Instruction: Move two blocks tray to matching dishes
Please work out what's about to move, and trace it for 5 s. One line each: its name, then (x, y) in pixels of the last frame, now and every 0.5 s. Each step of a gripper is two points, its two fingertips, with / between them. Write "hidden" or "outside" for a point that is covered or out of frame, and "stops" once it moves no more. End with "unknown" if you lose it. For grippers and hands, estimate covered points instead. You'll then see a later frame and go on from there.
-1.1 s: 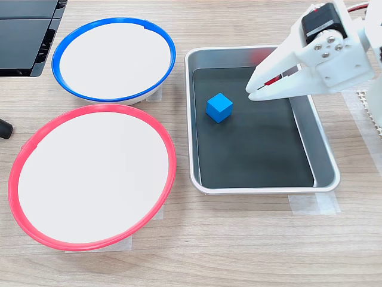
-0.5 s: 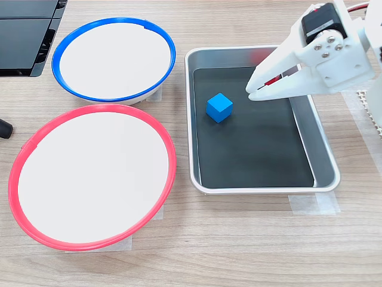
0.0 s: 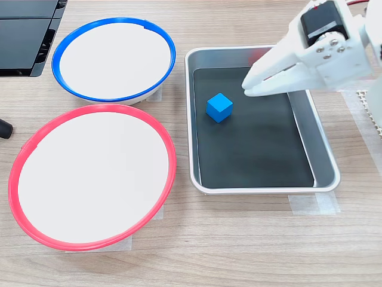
blue cube: (219, 108) (219, 108) (219, 108) (190, 77) (128, 50) (108, 70) (105, 70) (103, 70) stops
red cube: (269, 75) (269, 75) (269, 75) (269, 75) (269, 75) (268, 75) (265, 74) (263, 74) (214, 82) (127, 144) (95, 188)
gripper: (254, 84)/(254, 84) (209, 57)/(204, 57) (235, 100)/(223, 118) (219, 94)/(214, 99) (132, 43)/(124, 44) (160, 43)/(157, 46) (281, 45)/(282, 46) (257, 56)/(272, 70) (246, 78)/(251, 84) (107, 143)/(100, 149) (100, 144)/(87, 152)

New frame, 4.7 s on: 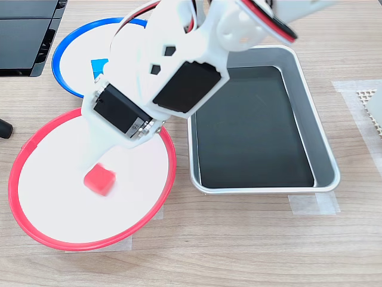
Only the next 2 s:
red cube: (100, 179) (92, 193) stops
gripper: (100, 156)/(85, 168) (116, 71)/(114, 71) (243, 59)/(243, 59) (258, 85)/(257, 85) (258, 85)/(257, 85)

